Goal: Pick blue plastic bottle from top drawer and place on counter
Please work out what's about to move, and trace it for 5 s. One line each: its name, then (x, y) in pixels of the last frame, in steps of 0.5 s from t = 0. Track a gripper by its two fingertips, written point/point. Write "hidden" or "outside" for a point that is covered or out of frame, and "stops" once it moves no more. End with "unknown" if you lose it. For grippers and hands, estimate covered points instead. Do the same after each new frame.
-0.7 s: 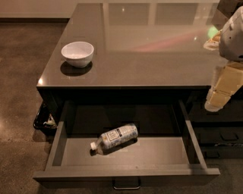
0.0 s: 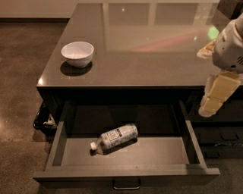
plastic bottle with blue label: (115, 139) (115, 139) (115, 139) (115, 139) (115, 139) (115, 139) (115, 139) (115, 139) (115, 138) (115, 137) (123, 128)
robot gripper with yellow fingers: (198, 55)/(204, 114) (177, 71)/(183, 125) (157, 87)/(162, 136) (136, 100)/(141, 145) (125, 104)/(129, 148) (119, 107)/(123, 150) (108, 111)/(113, 152) (103, 119)/(107, 152) (101, 125)/(104, 149) (100, 129)/(102, 145) (108, 120)/(109, 136)

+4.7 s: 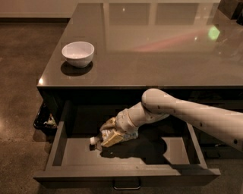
plastic bottle with blue label: (115, 136) (128, 123) (140, 110) (149, 95) (151, 76) (150, 56) (138, 49) (126, 54) (121, 64) (122, 67) (123, 67)
robot gripper with yellow fingers: (100, 130)/(102, 145) (112, 115)/(113, 131) (124, 100)/(123, 117) (132, 83)/(131, 102) (132, 63)/(132, 83) (130, 42)/(130, 63) (120, 37)/(120, 57) (109, 43)/(110, 60) (105, 54)/(106, 70) (106, 56)/(107, 71) (106, 56)/(107, 71)

